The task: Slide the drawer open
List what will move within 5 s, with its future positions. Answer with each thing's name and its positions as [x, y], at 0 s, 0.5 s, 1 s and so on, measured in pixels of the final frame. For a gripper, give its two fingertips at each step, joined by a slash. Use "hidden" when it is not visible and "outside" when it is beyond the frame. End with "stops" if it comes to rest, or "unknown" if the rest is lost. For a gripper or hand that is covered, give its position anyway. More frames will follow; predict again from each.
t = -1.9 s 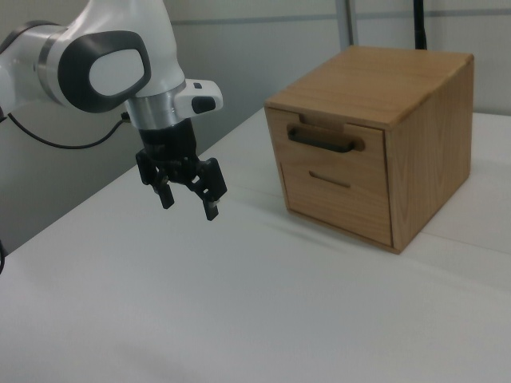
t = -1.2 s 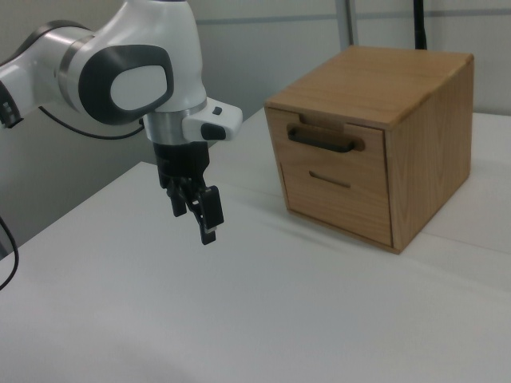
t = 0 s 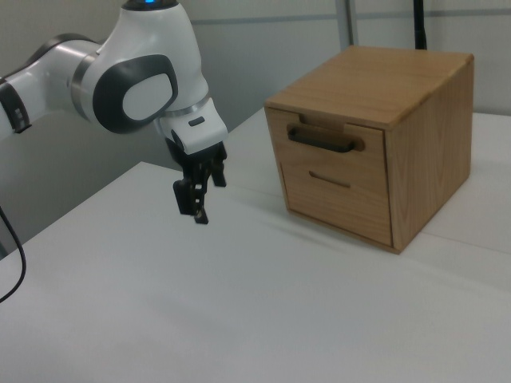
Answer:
wooden drawer with black handle: [351, 136] [351, 136] [351, 136] [351, 136] [351, 136] [351, 136] [349, 138] [347, 140] [342, 144] [335, 151] [325, 159]
gripper: [203, 223]/[220, 189] [245, 195]/[262, 158] [288, 185]/[298, 146] [314, 173]/[319, 132] [316, 159]/[318, 130] [315, 147]/[316, 140] [314, 148]/[315, 141] [310, 151]/[312, 144] [302, 157]/[304, 150] [292, 166]/[294, 159] [280, 176]/[282, 168]

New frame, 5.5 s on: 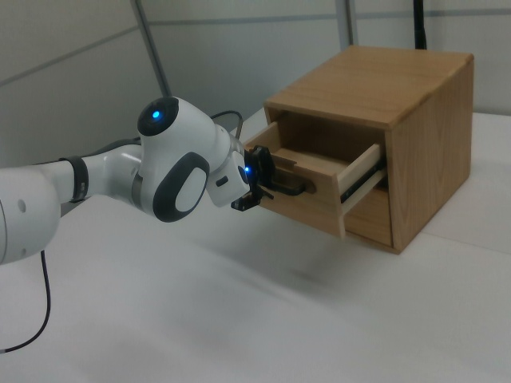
wooden drawer with black handle: [316, 167] [308, 173] [301, 179] [296, 183] stops
gripper: [271, 197]/[274, 190] [260, 204]/[263, 197] [249, 207]/[253, 200] [237, 215]/[241, 208] [230, 213]/[235, 206] [215, 203]/[219, 196] [203, 227]/[215, 201] [202, 235]/[200, 203] [216, 240]/[195, 218] [220, 242]/[189, 228] [225, 239]/[193, 226]

